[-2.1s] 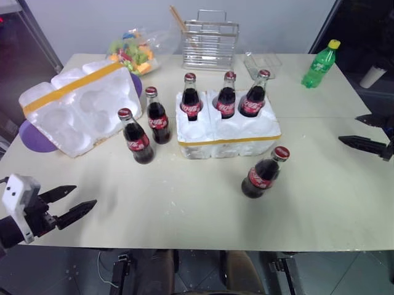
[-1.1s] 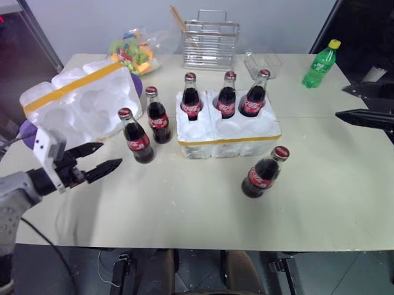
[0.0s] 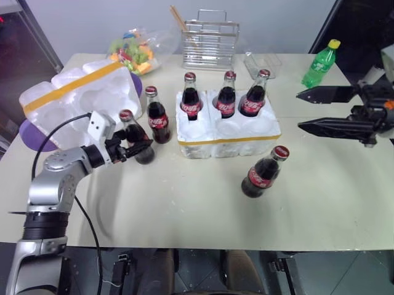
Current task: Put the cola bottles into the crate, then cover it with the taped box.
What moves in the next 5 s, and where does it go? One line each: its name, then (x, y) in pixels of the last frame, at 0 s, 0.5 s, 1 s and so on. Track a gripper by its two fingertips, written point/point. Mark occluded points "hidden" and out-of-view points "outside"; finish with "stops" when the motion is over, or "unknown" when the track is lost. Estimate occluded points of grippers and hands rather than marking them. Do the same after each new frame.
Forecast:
glass cola bottle: (138, 140) (159, 135) (197, 114) (218, 116) (231, 117) stops
glass cola bottle: (158, 118) (158, 118) (158, 118) (158, 118) (158, 118) (158, 118) (158, 118) (157, 117) (157, 108) (169, 82) (196, 109)
left gripper: (136, 130)/(153, 140) (163, 124)/(175, 147) (201, 106)/(216, 125) (223, 110)/(237, 127) (225, 106)/(238, 123) (172, 90)/(190, 112) (136, 110)/(156, 126) (151, 107)/(169, 119) (160, 103)/(175, 113) (178, 79)/(191, 95) (202, 109)/(214, 122)
right gripper: (296, 96)/(297, 125) (295, 98)/(295, 125) (297, 101)/(294, 127) (300, 104)/(293, 129) (297, 105)/(289, 130) (286, 105)/(280, 130) (285, 104)/(279, 128) (286, 103)/(280, 126) (287, 103)/(279, 126) (291, 104)/(282, 127) (295, 108)/(285, 130)

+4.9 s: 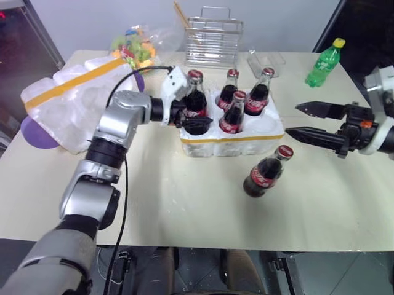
glass cola bottle: (196, 106) (195, 119) stops
glass cola bottle: (263, 174) (263, 174) (263, 174) (263, 174) (270, 164) (287, 140) (279, 102) (267, 108) (266, 114) (263, 114) (262, 114)
left gripper: (202, 107)/(213, 120) (199, 109)/(209, 127) (183, 99)/(185, 128) (200, 145)/(195, 179) (203, 142)/(201, 175) (203, 139)/(202, 171) (199, 135)/(201, 165) (194, 132)/(198, 162) (146, 130)/(151, 158) (65, 131)/(71, 156) (0, 135)/(14, 156)
right gripper: (295, 108)/(285, 130) (303, 113)/(291, 134) (327, 135)/(310, 155) (295, 163)/(277, 182) (283, 158)/(265, 177) (287, 138)/(268, 154) (278, 98)/(259, 112) (265, 105)/(248, 120) (269, 102)/(253, 120) (285, 95)/(270, 114) (299, 90)/(284, 110)

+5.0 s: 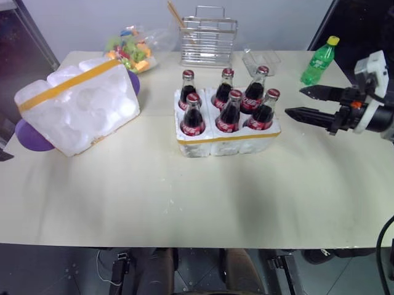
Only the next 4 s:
white foam box with yellow tape and purple handles: (83, 107) (80, 107) (76, 106) (78, 101) (112, 42) (208, 29) (217, 53) (226, 76) (233, 95)
left gripper: (0, 135)/(14, 156) (23, 129)/(34, 149) (40, 127)/(49, 142) (42, 130)/(47, 138) (67, 85)/(71, 92) (147, 54)/(148, 64) (136, 75)/(142, 91) (125, 97)/(136, 117) (118, 120)/(128, 143)
right gripper: (299, 90)/(284, 110) (305, 98)/(289, 116) (313, 103)/(295, 121) (316, 105)/(298, 122) (323, 106)/(304, 124) (331, 109)/(310, 125) (332, 116)/(312, 131) (333, 122)/(313, 137) (332, 128)/(314, 144)

